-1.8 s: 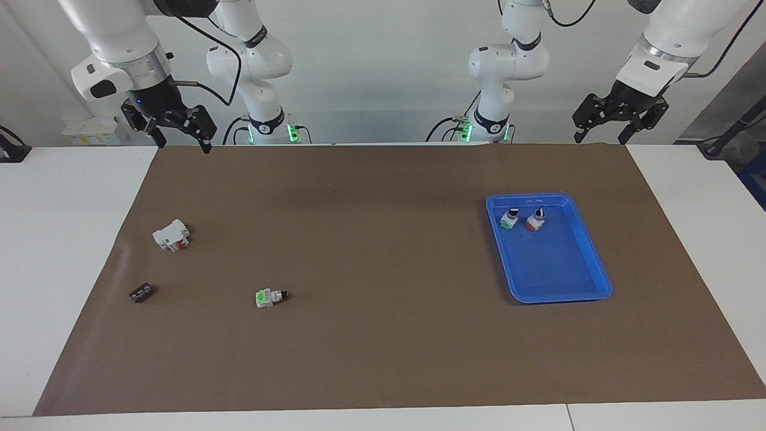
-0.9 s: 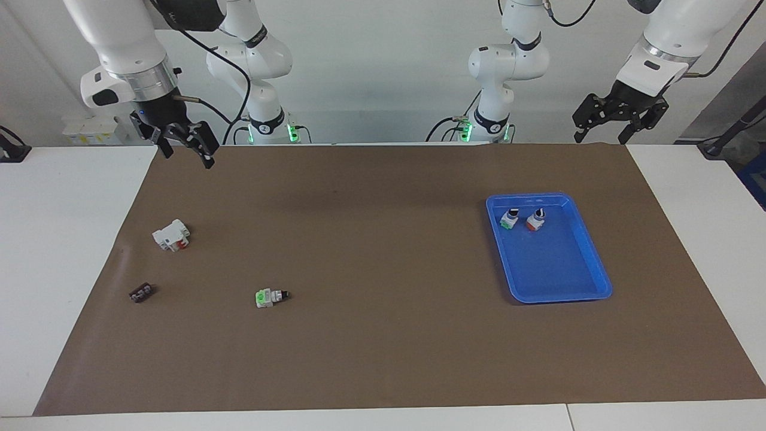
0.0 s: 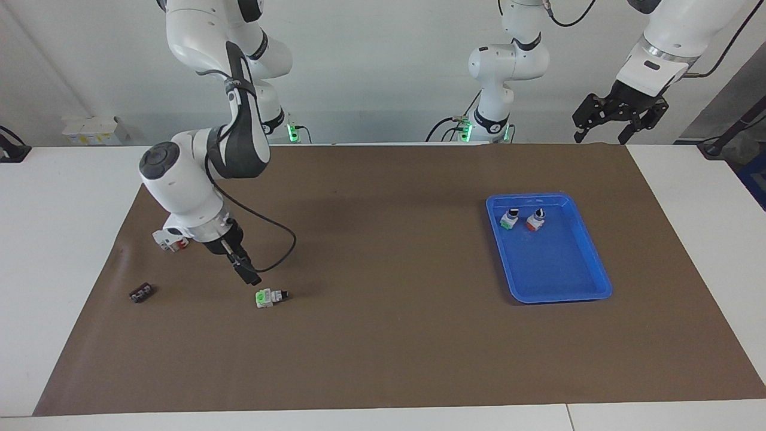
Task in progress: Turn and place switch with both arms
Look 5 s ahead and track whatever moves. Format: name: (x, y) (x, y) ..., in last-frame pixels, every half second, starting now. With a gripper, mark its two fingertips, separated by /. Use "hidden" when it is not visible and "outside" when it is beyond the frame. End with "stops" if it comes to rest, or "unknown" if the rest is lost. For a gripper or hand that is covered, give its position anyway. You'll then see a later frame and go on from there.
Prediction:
white switch with green base and black knob: (272, 297) (272, 297) (273, 297) (281, 294) (304, 280) (353, 251) (409, 213) (449, 187) (467, 178) stops
robot's left gripper: (580, 139)/(622, 139) (580, 139)/(622, 139) (580, 139)/(622, 139) (573, 139)/(614, 140) (558, 141)/(600, 143) (543, 137)/(574, 141) (537, 157)/(538, 145) (543, 173)/(519, 148) (523, 172)/(495, 146) (498, 166)/(485, 153) (490, 169)/(481, 160)
robot's right gripper: (243, 257)/(257, 281) (255, 278)/(266, 305) (262, 287)/(271, 315) (270, 295)/(276, 309) (297, 281)/(303, 294) (359, 252)/(362, 267) (411, 213)/(415, 229) (450, 185)/(456, 200) (471, 177)/(477, 190) stops

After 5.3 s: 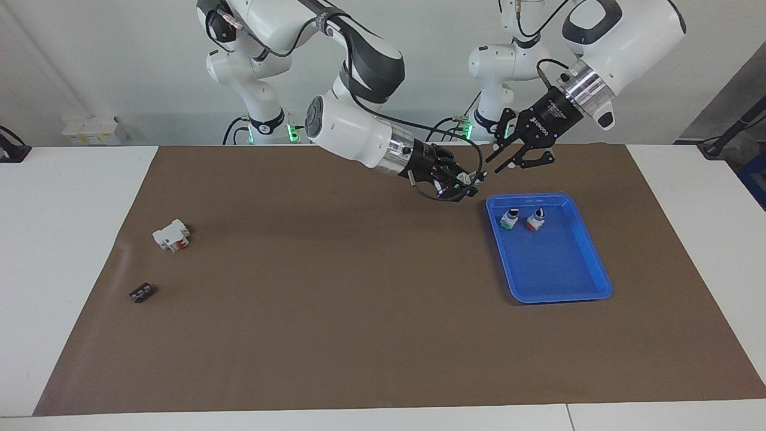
robot's left gripper: (497, 172)/(489, 162) (496, 186)/(488, 176) (493, 185)/(484, 173) (486, 184)/(477, 170) (483, 181)/(475, 168) (481, 178)/(479, 174) (478, 174)/(476, 170) (475, 169)/(476, 167) (475, 169)/(478, 168) (481, 170)/(484, 170) (483, 170)/(487, 171)

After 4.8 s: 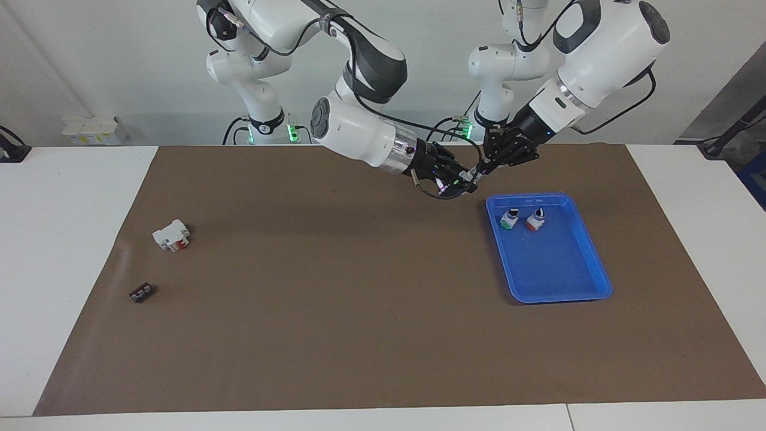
white switch with green base and black knob: (470, 175) (474, 176) (494, 185) (514, 196) (531, 216) (530, 249) stops
robot's left gripper: (482, 170)/(485, 171) (485, 170)/(489, 172) (494, 173)/(498, 175) (526, 182)/(530, 184) (540, 209)/(544, 211) (536, 239)/(540, 241) (534, 239)/(538, 241) (528, 222)/(557, 238) (535, 197)/(573, 204) (552, 187)/(593, 191) (569, 162)/(611, 165)
robot's right gripper: (470, 176)/(475, 189) (472, 176)/(477, 189) (471, 174)/(476, 190) (445, 165)/(452, 192) (353, 192)/(370, 211) (249, 206)/(283, 216) (166, 179)/(207, 185) (162, 153)/(203, 159) (165, 152)/(207, 159) stops

